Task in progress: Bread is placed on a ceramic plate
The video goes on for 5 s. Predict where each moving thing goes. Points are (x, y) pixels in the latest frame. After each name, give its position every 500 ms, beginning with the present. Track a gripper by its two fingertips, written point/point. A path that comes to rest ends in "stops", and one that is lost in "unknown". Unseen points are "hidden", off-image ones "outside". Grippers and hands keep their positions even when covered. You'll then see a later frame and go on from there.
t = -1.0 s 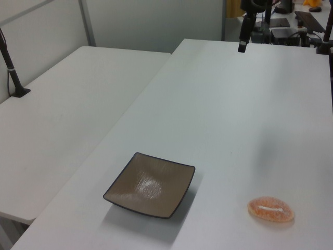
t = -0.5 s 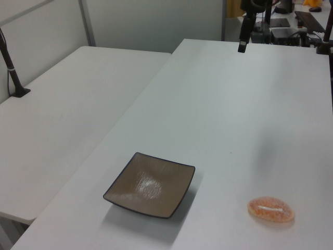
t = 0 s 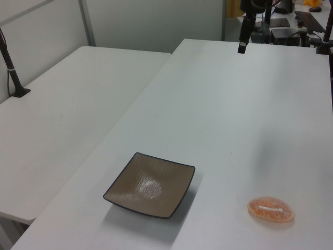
oval bread with cream: (271, 209) (271, 209) (271, 209) (271, 209) (271, 209) (271, 209) (271, 209) (271, 210) (269, 208) (261, 197) (236, 173)
gripper: (246, 45)/(243, 54) (253, 54)/(253, 63) (269, 74)/(272, 87) (290, 113)/(297, 131) (288, 155)/(291, 176) (283, 184)/(285, 207) (276, 197)/(277, 220) (271, 201)/(271, 223) (269, 210)/(269, 220) (263, 205)/(263, 210) (236, 173)/(236, 178)

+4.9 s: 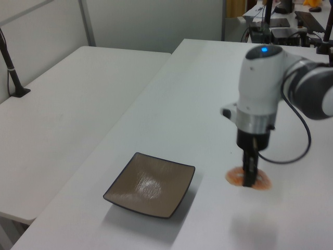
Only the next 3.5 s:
oval bread with cream: (249, 178) (203, 158) (173, 166) (154, 175) (148, 182) (147, 185) stops
gripper: (247, 183)/(247, 188) (204, 161)/(203, 165) (169, 168)/(168, 174) (153, 177)/(152, 185) (149, 175)/(146, 189) (148, 143)/(143, 158) (195, 75)/(187, 87) (245, 39)/(233, 47)

